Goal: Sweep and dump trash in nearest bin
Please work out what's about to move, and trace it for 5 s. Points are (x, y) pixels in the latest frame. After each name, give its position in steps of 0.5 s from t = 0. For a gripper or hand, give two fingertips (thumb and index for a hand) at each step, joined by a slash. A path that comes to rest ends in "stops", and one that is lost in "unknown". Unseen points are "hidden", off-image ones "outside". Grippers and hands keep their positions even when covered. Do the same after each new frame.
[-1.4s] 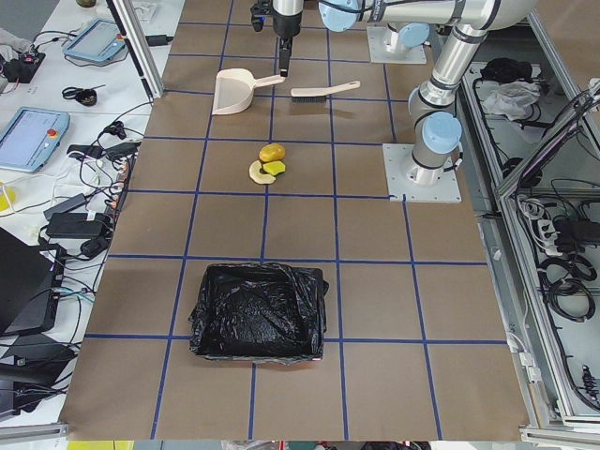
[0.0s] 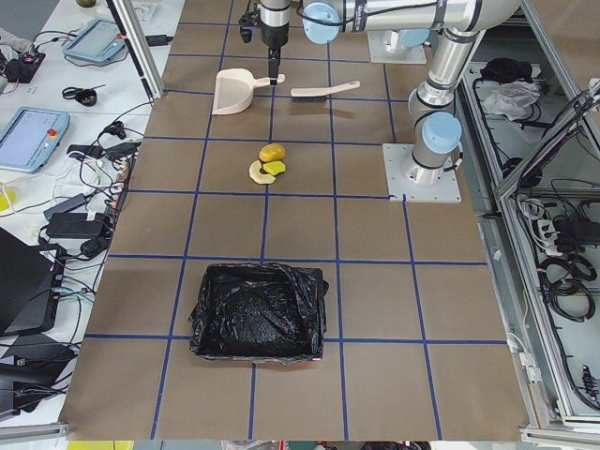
beige dustpan: (238, 90) (238, 90) (238, 90) (238, 90) (238, 90) (238, 90) (238, 90) (237, 88) (230, 90) (219, 96) (219, 105)
beige hand brush with black bristles: (320, 93) (320, 93) (320, 93) (320, 93) (320, 93) (320, 93) (320, 91) (323, 89) (326, 85) (328, 80) (328, 80)
robot's left gripper: (273, 85)/(275, 66) (257, 88)/(259, 70) (239, 85)/(241, 68) (238, 80)/(239, 65) (255, 86)/(256, 72) (266, 90)/(266, 76) (274, 87)/(274, 77) (275, 87)/(276, 82) (268, 88)/(269, 83) (257, 101)/(260, 96) (250, 116)/(256, 111)
robot's right gripper: outside (312, 10)/outside (330, 59)/(330, 45) (339, 88)/(338, 74) (343, 95)/(343, 82) (344, 95)/(344, 86) (344, 92)/(344, 88) stops

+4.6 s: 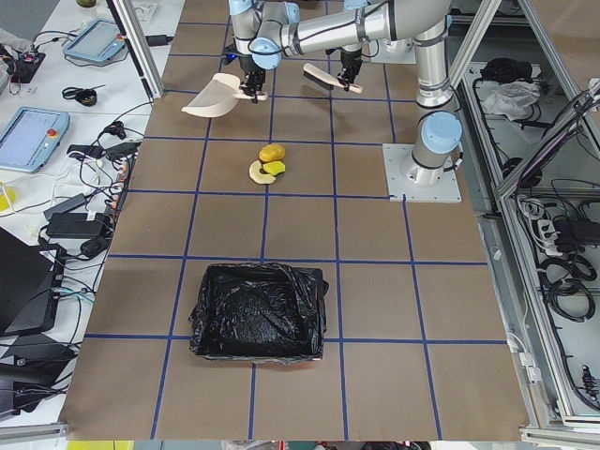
beige dustpan: (217, 97) (219, 106) (228, 130) (238, 156) (248, 181) (262, 202) (262, 205) stops
beige hand brush with black bristles: (328, 80) (328, 80) (328, 79) (328, 78) (328, 78) (328, 78) (324, 86) (320, 94) (314, 109) (308, 126) (302, 136)
robot's left gripper: (256, 103)/(260, 98) (251, 118)/(257, 114) (249, 138)/(258, 134) (249, 176)/(259, 173) (246, 217)/(257, 216) (252, 238)/(262, 239) (254, 246)/(265, 246) (259, 249)/(270, 248) (259, 248)/(269, 248) stops
robot's right gripper: (346, 92)/(349, 88) (345, 91)/(349, 88) (345, 91)/(349, 87) (345, 90)/(349, 87) (345, 90)/(349, 87) (345, 90)/(349, 87) (343, 91)/(347, 88) (339, 101)/(343, 98) (332, 124)/(336, 120) (326, 139)/(330, 136) (320, 150)/(324, 146)

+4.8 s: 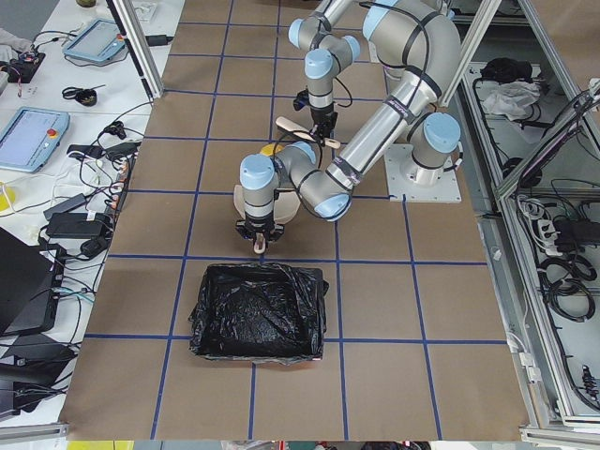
beige hand brush with black bristles: (304, 133) (298, 142) (292, 151) (290, 158) (287, 165) (281, 173) (285, 173) (287, 159) (287, 139) (286, 119) (293, 101)
orange-yellow bread roll: (272, 152) hidden hidden hidden hidden hidden (271, 198) stops
robot's right gripper: (322, 147)/(326, 143) (318, 157)/(320, 152) (316, 158)/(317, 153) (315, 159)/(315, 154) (314, 162)/(313, 158) (309, 169)/(306, 164) (314, 172)/(311, 168) (322, 173)/(322, 169) (314, 164)/(317, 160) (302, 139)/(307, 135) (308, 114)/(312, 110)

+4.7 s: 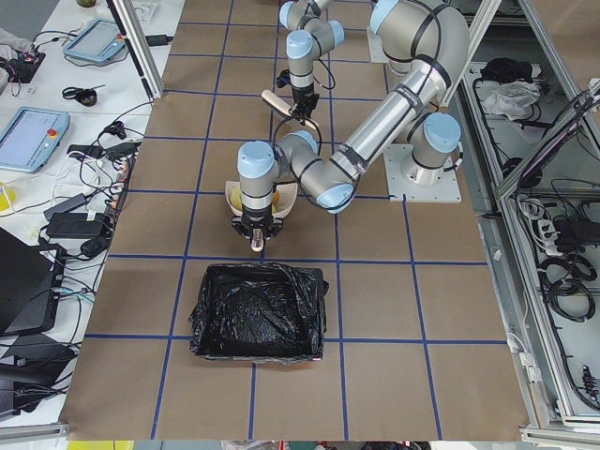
beige dustpan: (261, 203) (261, 202) (255, 224) (250, 249) (244, 274) (239, 302) (234, 330) (231, 353) (222, 343) (211, 327) (191, 280)
beige hand brush with black bristles: (286, 111) (298, 94) (301, 91) (304, 88) (307, 86) (308, 88) stops
orange-yellow bread roll: (267, 196) (268, 195) (264, 215) (260, 237) (257, 257) hidden hidden (282, 293) (281, 290) stops
yellow and green sponge: (266, 208) (267, 207) (262, 229) (256, 253) (251, 275) hidden hidden (282, 316) (283, 312) stops
pale yellow croissant: (240, 199) (238, 197) (231, 219) (223, 244) (216, 269) (210, 294) (211, 313) (235, 306) hidden hidden hidden
robot's left gripper: (253, 243)/(264, 243) (250, 242)/(262, 243) (248, 261)/(260, 262) (235, 289)/(249, 291) (229, 331)/(244, 332) (229, 365)/(245, 366) (224, 390)/(242, 390) (233, 396)/(251, 397) (234, 389)/(253, 391) (220, 367)/(238, 369) (207, 325)/(224, 326)
robot's right gripper: (302, 127)/(307, 123) (314, 108)/(319, 104) (328, 93)/(329, 89) (330, 84)/(330, 80) (332, 84)/(332, 80) (334, 87)/(334, 83) (334, 90)/(335, 86) (333, 90)/(334, 85) (330, 91)/(333, 81) (318, 74)/(321, 63) (296, 25)/(301, 13)

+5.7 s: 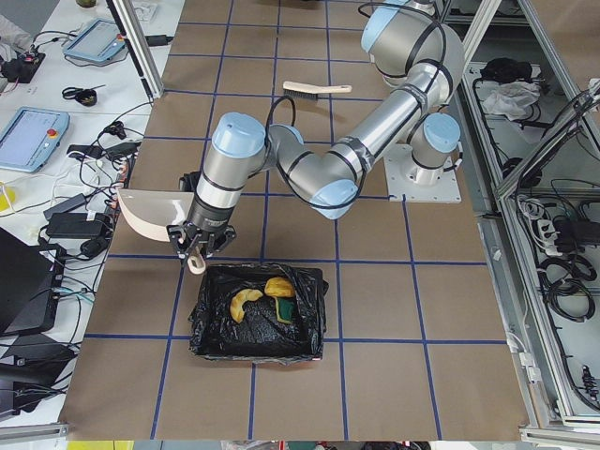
beige dustpan: (164, 218) (151, 166) (168, 135) (188, 106) (207, 82) (218, 83) (230, 84) (232, 86) stops
human hand: outside (30, 40)/(37, 38) outside outside outside outside outside outside outside outside (7, 55)/(15, 56)
robot's left gripper: (183, 262)/(198, 261) (181, 205)/(194, 202) (205, 159)/(213, 154) (226, 116)/(230, 110) (249, 88)/(252, 82) (266, 86)/(268, 80) (268, 87)/(269, 81) (269, 89)/(270, 83) (270, 89)/(271, 83) (271, 88)/(272, 82) (271, 90)/(273, 78)

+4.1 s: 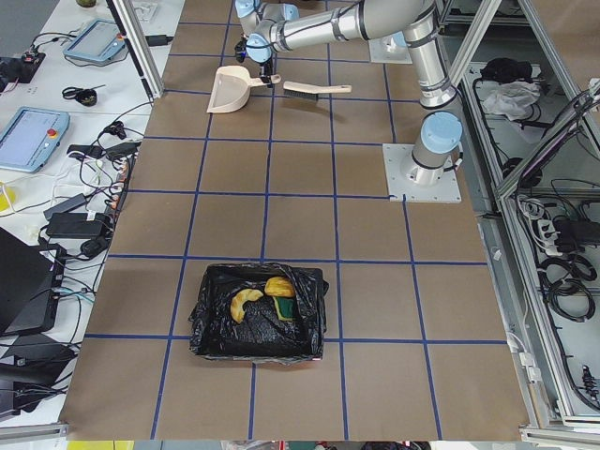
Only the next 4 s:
human hand: outside outside (8, 55)/(15, 56) (12, 44)/(21, 46) (16, 35)/(25, 37) (14, 34)/(23, 36) (12, 33)/(20, 35) (15, 34)/(23, 36) (21, 35)/(29, 37)
robot's left gripper: (271, 88)/(272, 82) (271, 88)/(273, 82) (270, 89)/(272, 75) (261, 87)/(265, 73) (253, 96)/(257, 82) (257, 99)/(262, 83) (269, 79)/(273, 62) (273, 72)/(279, 54) (274, 71)/(280, 53)

